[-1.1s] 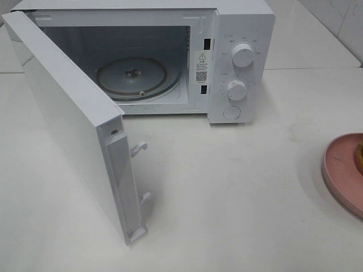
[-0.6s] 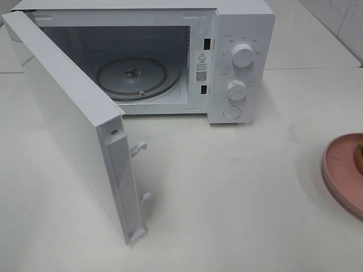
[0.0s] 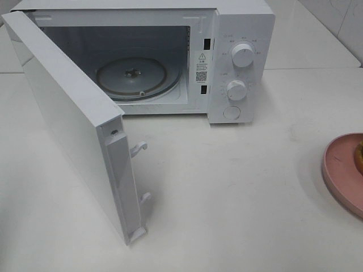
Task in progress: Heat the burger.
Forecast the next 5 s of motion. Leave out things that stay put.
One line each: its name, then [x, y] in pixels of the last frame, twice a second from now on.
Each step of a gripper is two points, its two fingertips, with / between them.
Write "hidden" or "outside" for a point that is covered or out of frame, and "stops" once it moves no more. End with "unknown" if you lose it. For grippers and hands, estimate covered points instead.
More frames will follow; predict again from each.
white microwave door: [77, 120] [77, 120] [77, 120] [77, 120] [81, 117] [104, 103] [110, 86] [115, 72] [115, 69] stops
black robot gripper: outside outside outside outside [21, 119]/[12, 91] [81, 110]/[71, 80] [126, 94]/[108, 71] [166, 78]/[142, 61] [192, 74]/[166, 60] [205, 76]/[179, 62] [200, 94]/[182, 80]

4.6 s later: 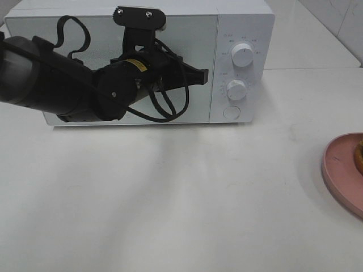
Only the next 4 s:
black robot gripper: [206, 76]/[181, 63] [198, 98]/[182, 84] [177, 154]/[172, 130] [118, 161]/[88, 150] [78, 155]/[27, 155] outside outside outside outside

